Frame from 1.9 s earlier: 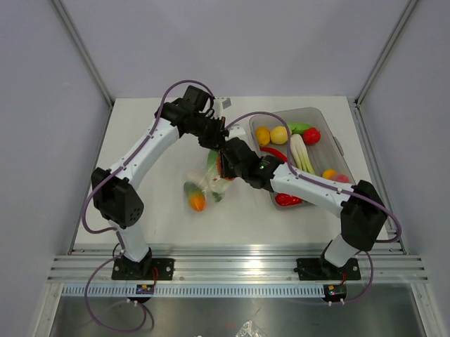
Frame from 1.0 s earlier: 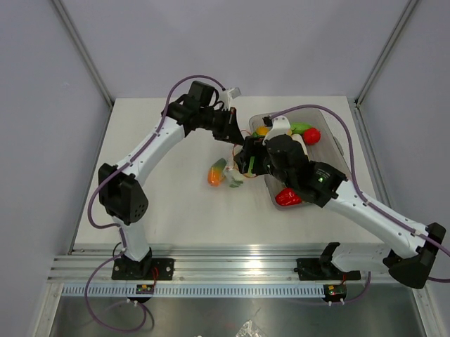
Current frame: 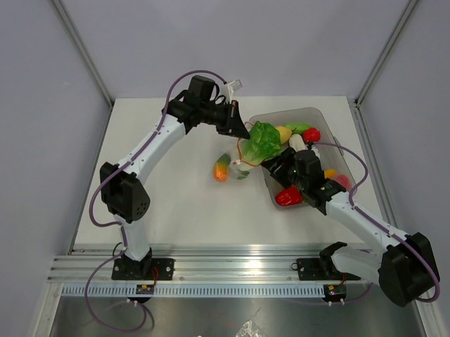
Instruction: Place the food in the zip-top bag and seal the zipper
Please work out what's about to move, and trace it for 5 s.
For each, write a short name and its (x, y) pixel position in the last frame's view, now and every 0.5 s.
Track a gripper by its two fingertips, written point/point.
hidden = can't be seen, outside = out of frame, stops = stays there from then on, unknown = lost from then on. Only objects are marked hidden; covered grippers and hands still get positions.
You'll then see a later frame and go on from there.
clear zip-top bag with orange zipper: (238, 155) (235, 155) (232, 154) (234, 154) (230, 154) (229, 154) (229, 143) (228, 140) (227, 141) (226, 152) (223, 154)
green lettuce: (259, 145) (256, 144) (254, 145) (253, 141) (231, 138) (229, 142) (227, 135) (227, 141) (224, 146) (225, 155) (220, 156)
orange-green mango: (221, 168) (218, 168) (215, 166) (217, 168) (230, 178) (224, 178) (219, 169) (227, 169) (223, 170) (220, 177) (212, 176)
robot's left gripper: (250, 136)/(250, 136) (250, 135)/(250, 135) (249, 135)/(249, 135) (247, 134)/(247, 134) (217, 136)/(217, 136) (215, 139)/(215, 139) (212, 134)/(212, 134) (213, 154)/(213, 154) (211, 131)/(211, 131) (209, 123)/(209, 123) (214, 142)/(214, 142)
robot's right gripper: (263, 163)/(271, 173) (262, 160)/(268, 168) (255, 159)/(257, 161) (254, 158)/(254, 158) (245, 144)/(245, 144) (246, 145)/(246, 145) (253, 137)/(253, 137) (243, 153)/(243, 153) (246, 135)/(246, 135) (248, 134)/(248, 134) (245, 156)/(249, 158)

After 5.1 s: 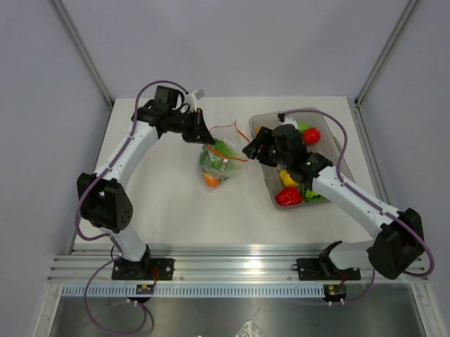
red tomato: (311, 136) (311, 136) (311, 136) (311, 137) (313, 137) (318, 133) (306, 128) (258, 133) (237, 143) (239, 147) (239, 147)
robot's right gripper: (244, 150)/(257, 154) (300, 134)/(315, 143) (298, 147)/(315, 156) (304, 133)/(319, 146) (310, 130)/(320, 144) (311, 134)/(318, 144) (316, 125)/(324, 135) (248, 134)/(260, 137) (226, 141)/(248, 143) (263, 122)/(278, 126) (269, 136)/(282, 141)

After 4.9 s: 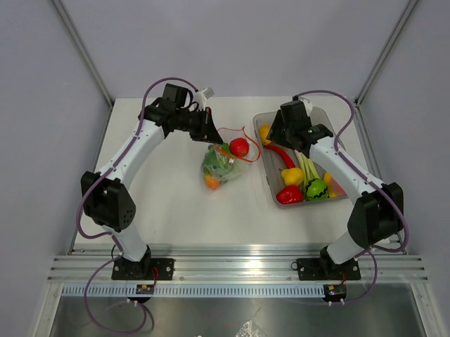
orange-yellow oval fruit: (266, 134) (266, 134) (266, 134) (266, 134) (266, 134) (266, 133) (274, 136) (267, 139) (238, 136) (230, 141) (231, 142)
robot's right gripper: (269, 136)/(282, 141) (267, 137)/(281, 142) (271, 132)/(285, 143) (265, 133)/(278, 147) (263, 131)/(276, 144) (264, 133)/(271, 141) (272, 130)/(279, 138) (275, 137)/(284, 143) (236, 147)/(247, 149) (223, 144)/(239, 147) (231, 142)/(251, 144)

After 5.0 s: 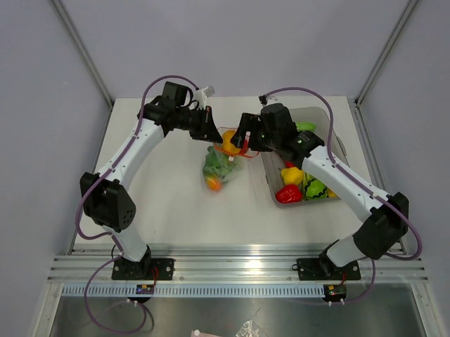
clear zip-top bag with orange zipper: (226, 157) (215, 157) (212, 160) (218, 162) (219, 162) (235, 161) (241, 161) stops
green lettuce: (220, 163) (212, 159) (210, 159) (215, 163) (216, 163) (233, 163) (239, 165) stops
orange-green mango: (212, 179) (201, 176) (196, 177) (202, 178) (204, 178) (224, 182) stops
red tomato: (239, 147) hidden hidden (236, 150) (236, 149) (249, 146) (256, 147) stops
orange-yellow oval fruit: (231, 142) (224, 139) (229, 146) (243, 152) (246, 152) (257, 147) (262, 150) (262, 153) (262, 153) (277, 147) (297, 142)
robot's left gripper: (223, 141)/(223, 141) (224, 138)/(224, 138) (230, 144)/(230, 144) (230, 144)/(230, 144) (230, 144)/(230, 144) (243, 142)/(243, 142) (246, 144)/(246, 144) (250, 147)/(250, 147) stops
robot's right gripper: (232, 140)/(251, 143) (232, 142)/(234, 143) (224, 151)/(226, 151) (237, 145)/(248, 147) (245, 145)/(264, 150) (246, 147)/(267, 154) (255, 143)/(276, 151) (255, 145)/(276, 153) (258, 147)/(272, 152) (264, 141)/(280, 147) (295, 139)/(314, 148)

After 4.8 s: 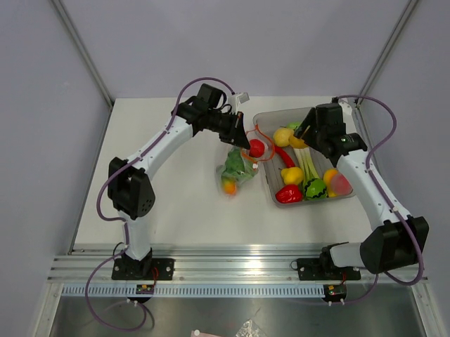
clear zip-top bag with orange zipper: (243, 160) (243, 160) (243, 160) (243, 160) (235, 157) (227, 154) stops
green lettuce: (238, 165) (238, 165) (238, 165) (238, 165) (229, 160) (220, 154) stops
orange-green mango: (228, 183) (228, 183) (228, 183) (228, 183) (218, 172) (207, 161) (206, 158) stops
red tomato: (256, 148) (256, 148) (256, 148) (256, 149) (249, 151) (241, 154) (243, 160) (244, 159) stops
orange-yellow oval fruit: (300, 140) (292, 146) (275, 154) (275, 154) (276, 153) (276, 153) (276, 153) hidden hidden hidden hidden
robot's left gripper: (250, 147)/(250, 147) (250, 146)/(250, 146) (250, 147)/(250, 147) (249, 147)/(249, 147) (248, 147)/(248, 147) (229, 123)/(241, 127) (201, 160)/(210, 158) (207, 174)/(211, 165) (215, 168)/(217, 160) (217, 173)/(219, 162) (216, 178)/(219, 168)
robot's right gripper: (297, 133)/(313, 143) (287, 134)/(308, 139) (285, 138)/(305, 143) (263, 141)/(279, 138) (259, 138)/(259, 138) (252, 146)/(252, 146) (256, 154)/(256, 154) (256, 152)/(256, 152) stops

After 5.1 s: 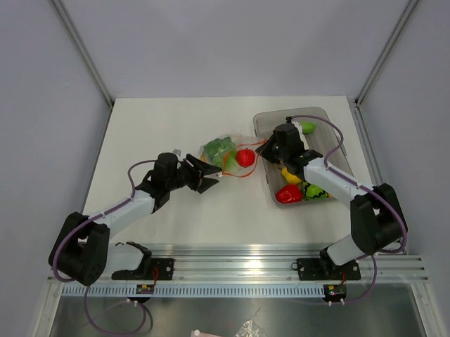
clear zip-top bag with orange zipper: (230, 154) (231, 155) (231, 153) (230, 131) (222, 130) (216, 153) (217, 158) (217, 161) (217, 162) (215, 160) (212, 154)
green lettuce: (221, 152) (221, 153) (223, 151) (224, 131) (214, 130) (205, 151) (206, 155) (207, 157) (207, 158) (206, 156) (203, 153)
orange-green mango: (208, 157) (208, 158) (211, 160) (211, 144) (203, 139) (195, 154) (195, 159) (196, 161) (196, 162) (195, 160) (193, 155)
red tomato: (245, 157) (246, 157) (246, 154) (245, 127) (237, 130) (229, 161) (228, 169) (228, 174) (228, 176) (227, 172) (225, 165)
robot's left gripper: (218, 180)/(221, 169) (221, 175)/(221, 173) (207, 161)/(207, 161) (211, 127)/(211, 127) (198, 130)/(198, 130) (210, 172)/(210, 172) (209, 176)/(209, 176) (207, 182)/(207, 182) (206, 182)/(207, 182) (206, 181)/(206, 181) (195, 134)/(195, 134)
robot's right gripper: (258, 150)/(258, 150) (258, 150)/(258, 150) (260, 148)/(260, 148) (258, 117)/(258, 117) (251, 112)/(254, 113) (246, 139)/(255, 145) (220, 183)/(228, 186) (208, 181)/(220, 193) (251, 152)/(259, 160) (242, 164)/(256, 166) (232, 118)/(232, 118)

